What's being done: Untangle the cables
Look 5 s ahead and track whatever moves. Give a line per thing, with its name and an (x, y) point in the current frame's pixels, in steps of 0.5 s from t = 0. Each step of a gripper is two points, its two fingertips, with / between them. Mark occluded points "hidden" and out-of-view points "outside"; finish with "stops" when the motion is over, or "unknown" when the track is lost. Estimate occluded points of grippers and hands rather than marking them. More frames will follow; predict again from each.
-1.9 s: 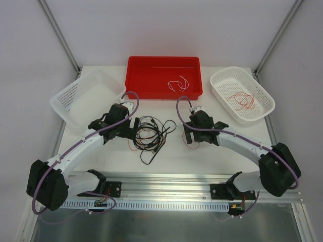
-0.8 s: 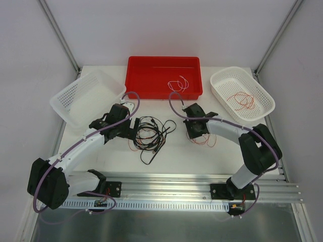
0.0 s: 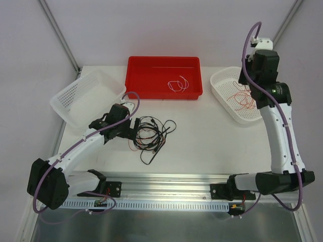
thin orange cable: (241, 93) (248, 90) (228, 91) hidden (228, 91) stops
thin orange cable: (144, 140) (144, 140) (144, 140) (144, 140) (144, 141) (144, 144) (156, 125) (152, 96) (152, 70) (167, 117) (175, 137)
robot's left gripper: (118, 130)/(135, 135) (119, 130)/(136, 135) (119, 131)/(136, 136) (126, 134)/(141, 139) (135, 135)/(148, 142) (145, 141)/(145, 142) (160, 111)/(160, 112) (154, 75)/(154, 75) (141, 56)/(141, 57) (173, 123)/(173, 123) (183, 128)/(183, 128)
robot's right gripper: (245, 73)/(245, 73) (248, 66)/(249, 66) (229, 74)/(245, 77) (188, 118)/(201, 120) (178, 139)/(191, 138) (177, 140)/(191, 139) (187, 136)/(201, 134) (201, 139)/(216, 137) (200, 141)/(214, 138) (196, 144)/(210, 141) (187, 143)/(199, 136)

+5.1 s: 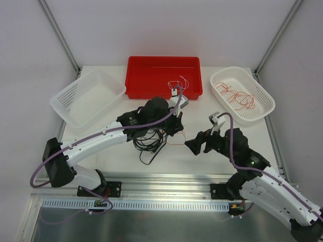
thin orange cable: (175, 137) (178, 138) (182, 137) (197, 124) (239, 75) (247, 69) (241, 91) (241, 98) stops
robot's left gripper: (183, 128)/(183, 128) (184, 128)/(184, 128) (181, 123)/(183, 126) (158, 112)/(174, 125) (128, 115)/(146, 123) (127, 118)/(144, 126) (127, 121)/(144, 129) (129, 122)/(146, 130) (134, 126)/(149, 132) (137, 128)/(150, 124) (144, 124)/(149, 121)
robot's right gripper: (185, 142)/(197, 135) (179, 137)/(189, 128) (183, 135)/(183, 135) (209, 117)/(209, 117) (249, 71)/(249, 71) (260, 49)/(260, 49) (244, 80)/(253, 82) (233, 87)/(251, 93) (189, 126)/(205, 123) (187, 141)/(202, 136) (191, 148)/(206, 142)

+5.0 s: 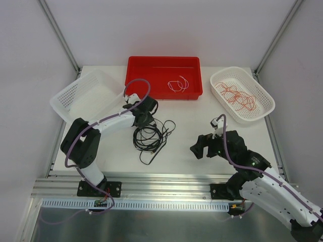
thin white cable: (149, 131) (151, 129) (159, 112) (162, 80) (159, 73) (157, 66) (158, 66) (155, 85) stops
black cable bundle: (152, 138) (152, 137) (156, 134) (160, 136) stops
robot's left gripper: (144, 124)/(149, 121) (148, 123)/(148, 123) (163, 80)/(163, 80) (165, 59)/(165, 59) (155, 45)/(156, 45) (161, 30)/(161, 30) (155, 32)/(156, 33) (147, 74)/(159, 76) (148, 77)/(162, 79) (154, 127)/(166, 131) (143, 132)/(155, 134)
robot's right gripper: (191, 148)/(206, 142) (192, 148)/(206, 143) (195, 148)/(210, 142) (198, 148)/(213, 143) (197, 148)/(213, 143) (195, 147)/(210, 142) (189, 149)/(204, 144) (188, 149)/(203, 143) (190, 149)/(205, 144) (190, 149)/(205, 144) (187, 149)/(202, 145)

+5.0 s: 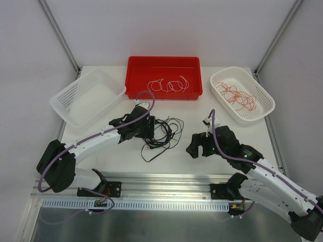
thin white cable: (154, 137) (154, 137) (153, 138) (152, 138) (151, 138) (149, 139) (141, 135) (123, 127) (106, 118) (149, 137) (151, 138)
black cable bundle: (160, 136) (160, 136) (160, 136) (158, 136) (158, 137) (161, 137) (171, 132) (178, 133) (184, 134) stops
robot's left gripper: (142, 132)/(154, 134) (139, 138)/(146, 138) (137, 143)/(137, 143) (136, 144)/(137, 143) (136, 144)/(136, 144) (134, 143)/(134, 143) (128, 136)/(129, 136) (113, 109)/(114, 108) (68, 81)/(69, 81) (109, 127)/(111, 127) (127, 138)/(142, 138)
robot's right gripper: (187, 149)/(201, 145) (176, 144)/(190, 137) (152, 143)/(163, 136) (152, 145)/(157, 141) (151, 145)/(157, 140) (160, 146)/(160, 146) (192, 128)/(192, 128) (198, 140)/(198, 140) (206, 138)/(206, 138) (203, 138)/(209, 138) (197, 137)/(211, 135)

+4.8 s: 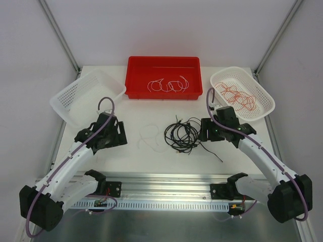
thin white cable: (151, 138) (151, 138) (151, 138) (158, 132) (154, 103) (145, 75) (142, 70) (142, 73) (144, 79) (145, 82) (145, 82)
robot's left gripper: (112, 144)/(126, 141) (149, 137)/(162, 143) (166, 146)/(170, 149) (169, 144)/(170, 145) (160, 91)/(160, 91) (150, 53)/(150, 53) (144, 21)/(144, 22) (151, 53)/(153, 54) (146, 76)/(160, 78) (163, 132)/(176, 137) (158, 147)/(172, 150)
robot's right gripper: (199, 138)/(209, 137) (196, 137)/(212, 135) (197, 139)/(213, 137) (198, 138)/(213, 137) (198, 138)/(214, 137) (198, 139)/(214, 138) (198, 140)/(213, 139) (196, 142)/(211, 140) (198, 139)/(213, 137) (200, 140)/(216, 140) (200, 135)/(211, 137)

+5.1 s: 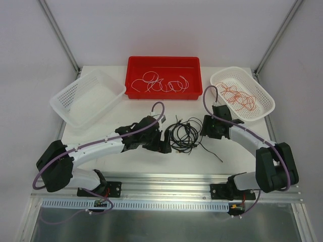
black cable bundle: (185, 136) (185, 136) (185, 129) (183, 129) (180, 131) (177, 132) stops
robot's left gripper: (157, 147)/(171, 150) (153, 148)/(167, 151) (150, 147)/(165, 150) (149, 141)/(163, 144) (147, 132)/(161, 136) (139, 133)/(155, 136) (150, 134)/(165, 140) (156, 135)/(171, 139) (152, 135)/(168, 138) (151, 134)/(167, 137) (138, 143)/(155, 146)
robot's right gripper: (201, 134)/(209, 136) (203, 129)/(203, 129) (208, 83)/(208, 83) (198, 96)/(198, 96) (174, 134)/(174, 134) (166, 148)/(173, 144) (182, 133)/(197, 130) (170, 144)/(181, 138) (160, 148)/(169, 143) (165, 143)/(166, 143) (178, 137)/(178, 137)

